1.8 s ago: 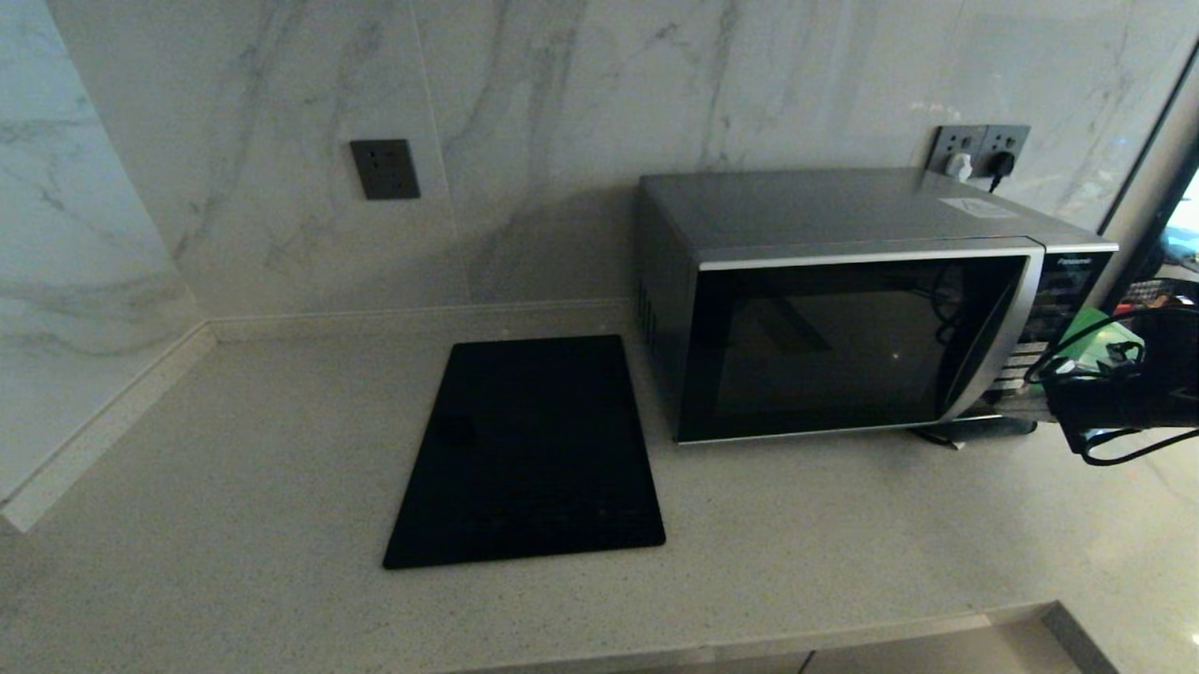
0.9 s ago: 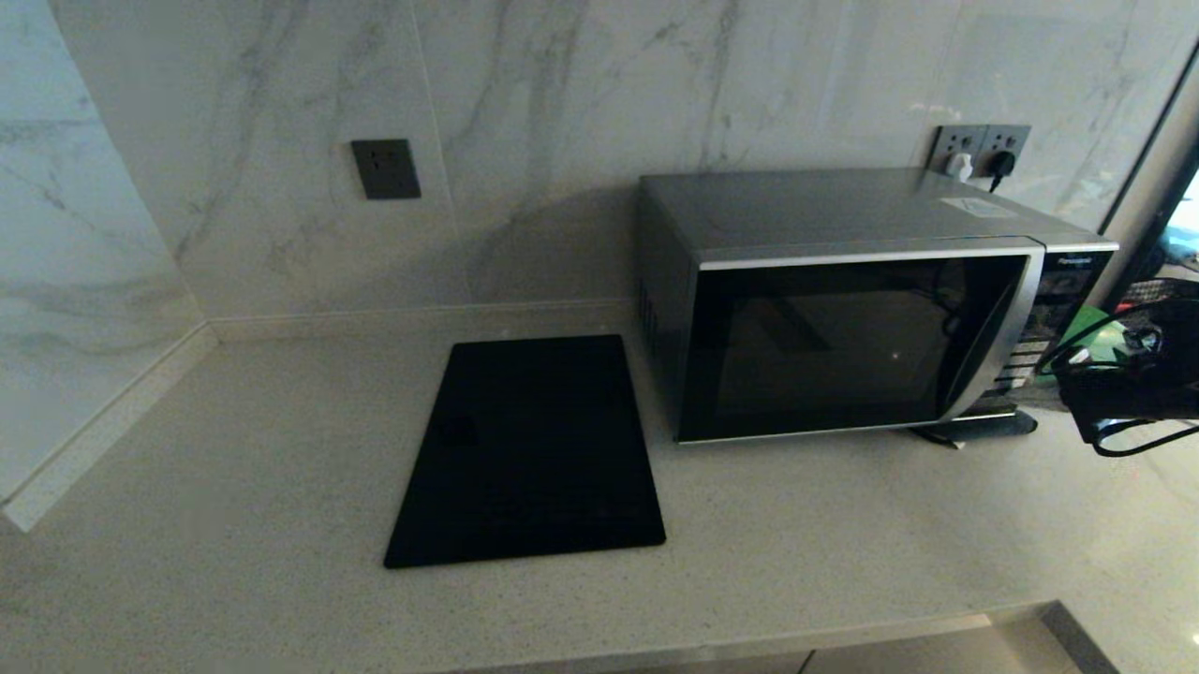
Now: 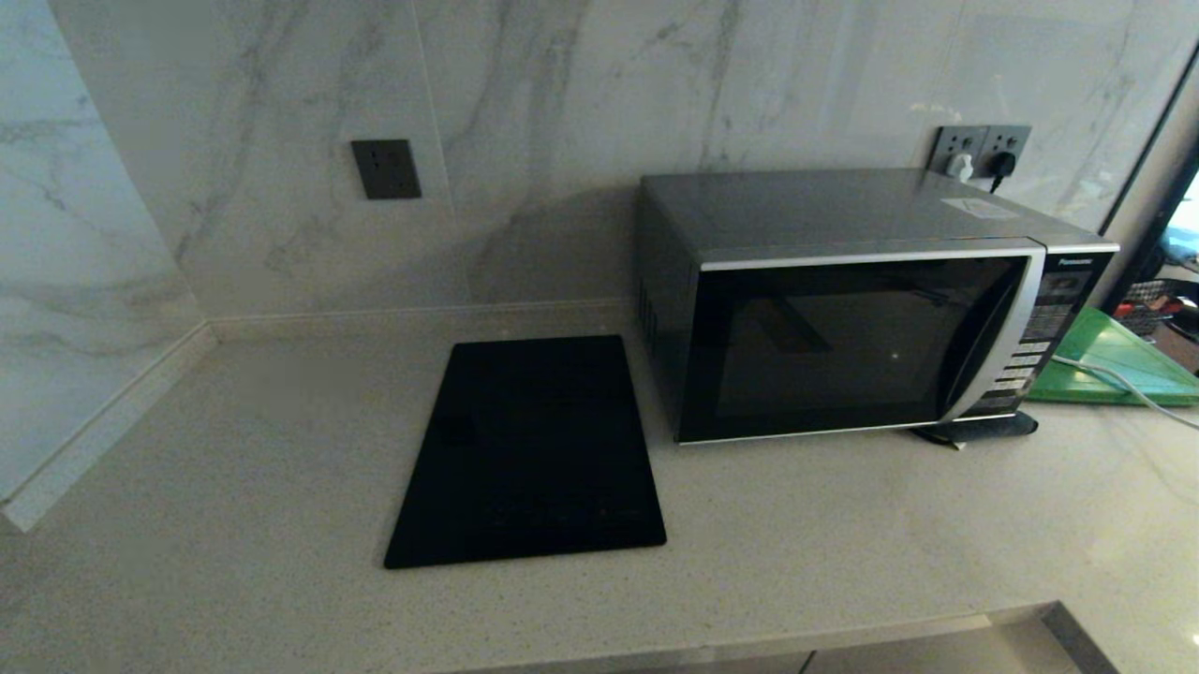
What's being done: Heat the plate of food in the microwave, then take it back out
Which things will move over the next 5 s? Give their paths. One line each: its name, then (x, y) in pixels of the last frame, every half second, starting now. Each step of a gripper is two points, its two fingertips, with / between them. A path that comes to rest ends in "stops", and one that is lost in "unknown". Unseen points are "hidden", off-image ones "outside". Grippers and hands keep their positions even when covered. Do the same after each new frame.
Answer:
robot's right gripper: (1197, 329)/outside outside outside outside outside outside outside stops

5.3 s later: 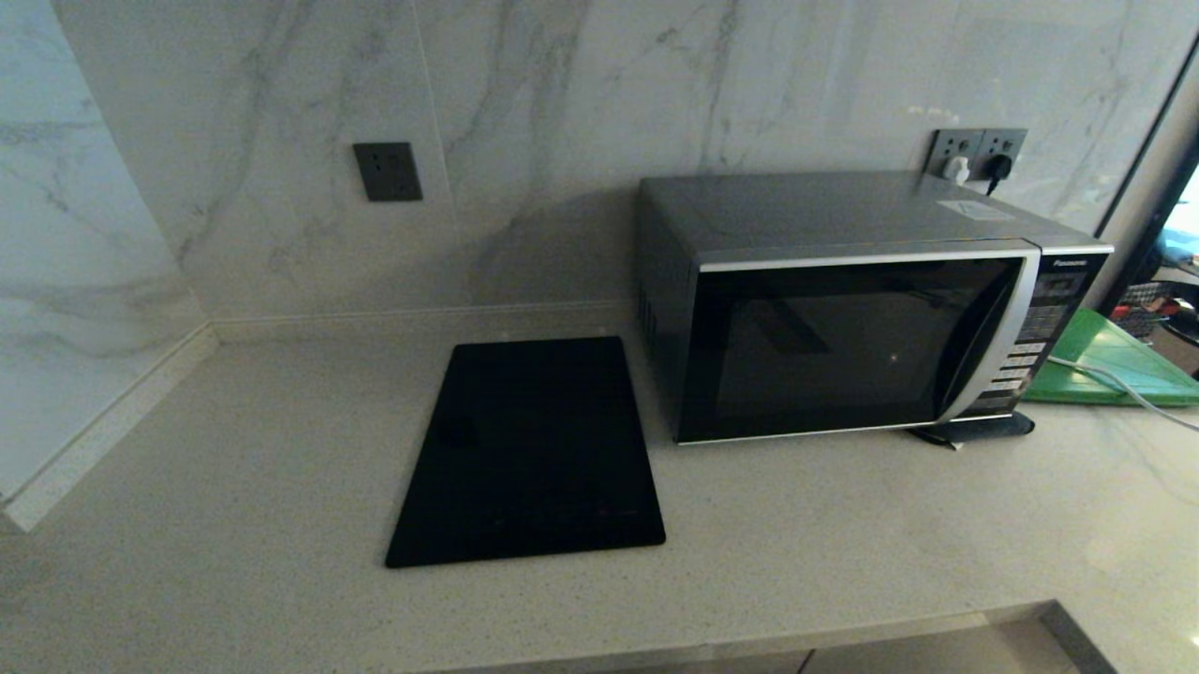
robot's right gripper: outside outside outside outside outside outside outside outside outside outside (1150, 331)/outside

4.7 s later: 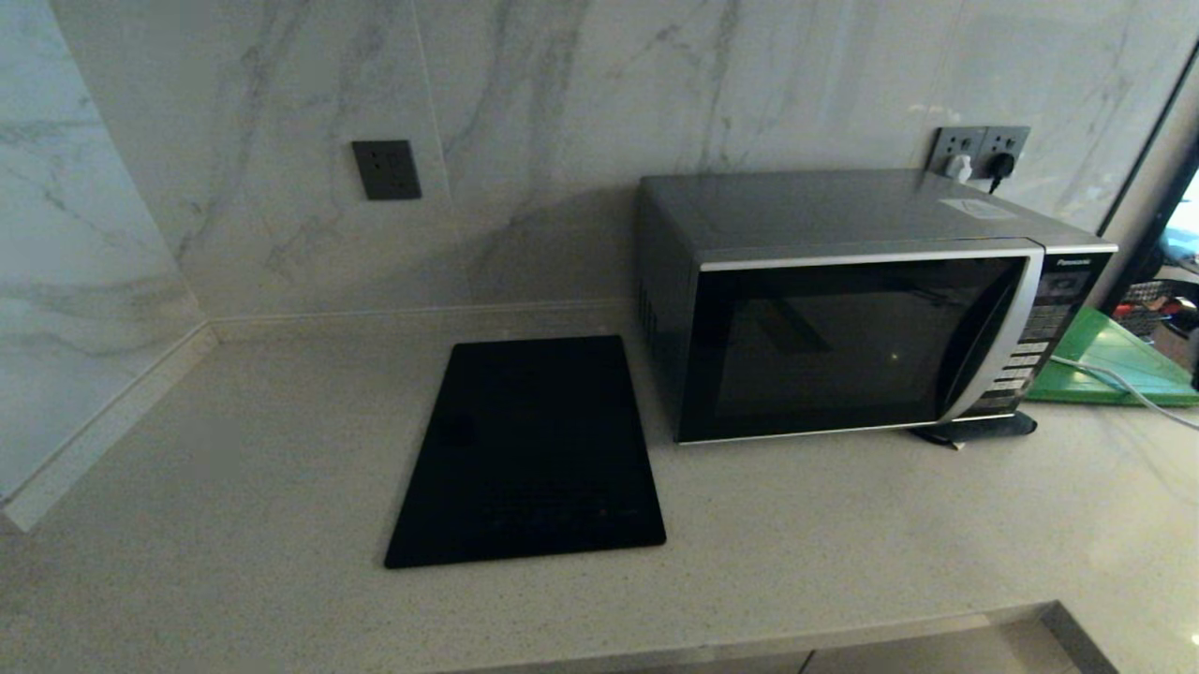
robot's right gripper: (1187, 327)/outside (1108, 326)/outside (1014, 321)/(1134, 342) (992, 336)/(1103, 355) (995, 340)/(1101, 360) (983, 337)/(1086, 356) (982, 335)/(1083, 352) (996, 337)/(1097, 355) (1007, 340)/(1081, 352) (1023, 347)/(1052, 352) (1030, 352)/(1045, 354)

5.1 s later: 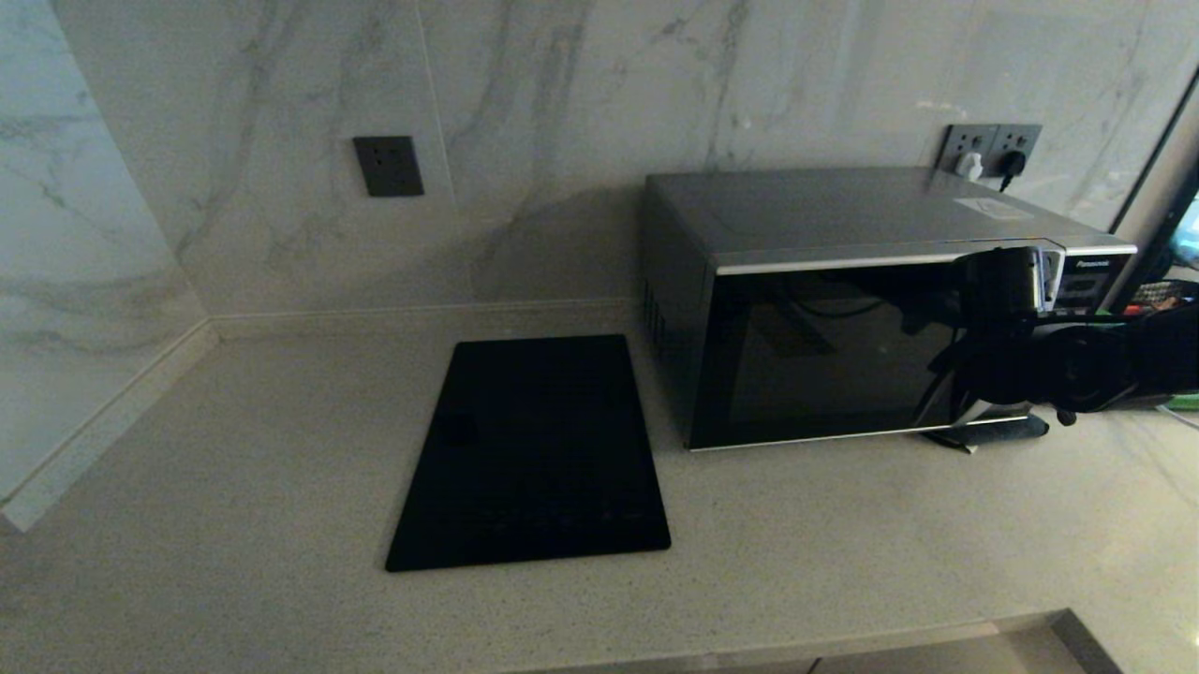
microwave door: (860, 350) (863, 352) (867, 356) (869, 358) (871, 359) (874, 361) stops
robot's right gripper: (1031, 353)/(1046, 356) (1038, 357)/(1053, 360) (1047, 359)/(1063, 362) (1051, 362)/(1066, 365) (1049, 364)/(1065, 368) (1056, 368)/(1071, 371) (1046, 365)/(1061, 368) (1023, 356)/(1094, 371) (982, 320)/(1081, 341) (1165, 210)/outside outside

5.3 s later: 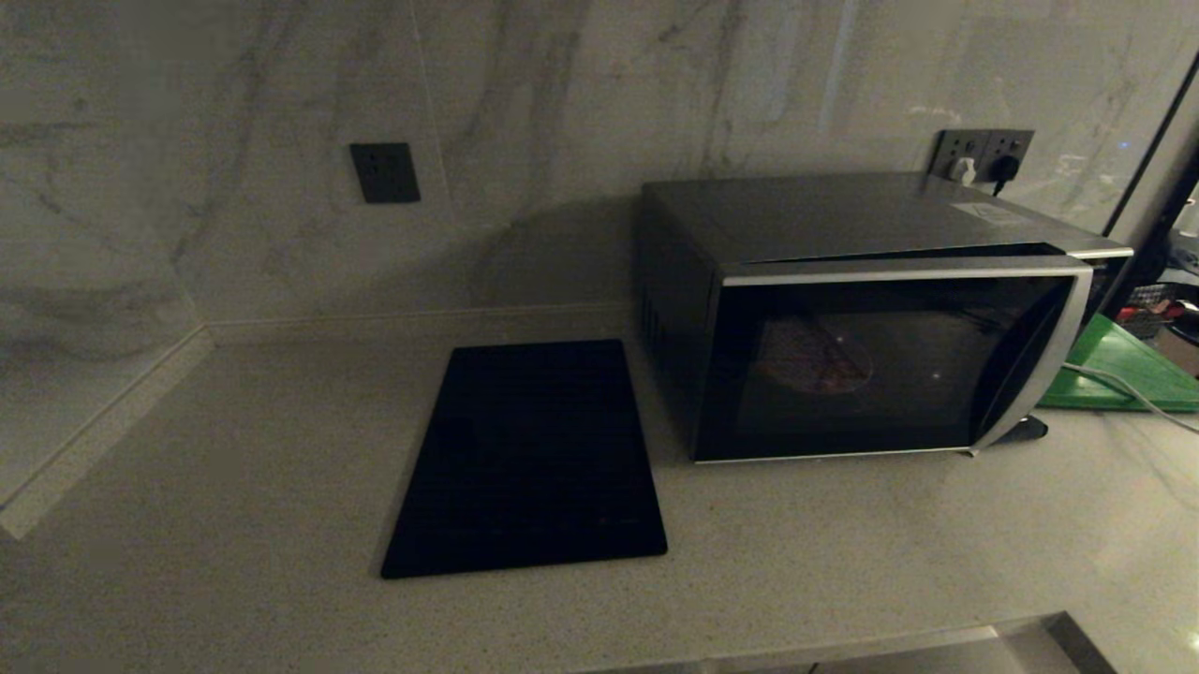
microwave door: (881, 363) (881, 363) (881, 363) (881, 363) (881, 363) (890, 370) (904, 379) (917, 388) (932, 400) (940, 409) (942, 430)
robot's right gripper: outside outside (1100, 162)/(1102, 163) (1075, 182)/(1078, 182) (1044, 216)/(1047, 217) (1036, 242)/(1038, 243) (1056, 262)/(1058, 263) (1090, 289)/(1093, 290) (1106, 267)/(1109, 269) (1130, 270)/(1133, 271) (1108, 297)/(1111, 298)

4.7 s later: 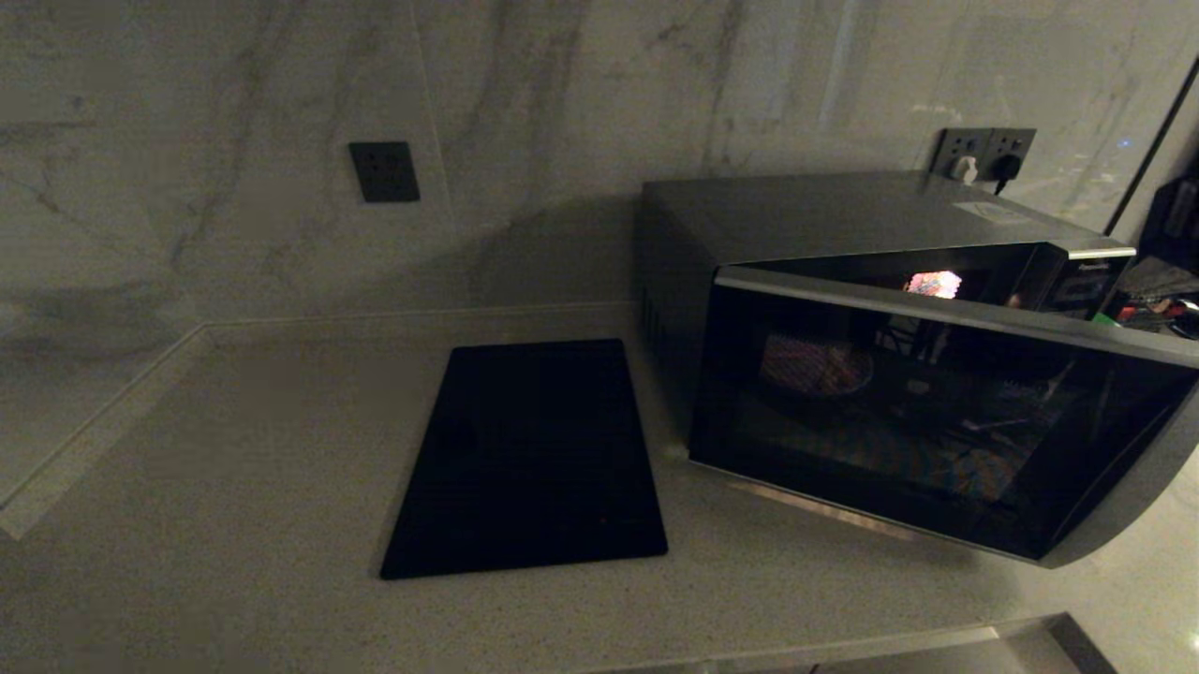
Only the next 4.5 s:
microwave door: (942, 412) (942, 439) (942, 466) (914, 487) (867, 502) (821, 517) stops
robot's right gripper: (1120, 280)/(1123, 281) (1105, 309)/(1108, 310) (1114, 357)/(1117, 358) (1126, 399)/(1129, 401) (1050, 461)/(1053, 462) (1005, 523)/(1008, 523) (980, 419)/(983, 420) (948, 366)/(950, 368) (892, 305)/(912, 326) (918, 299)/(958, 356)

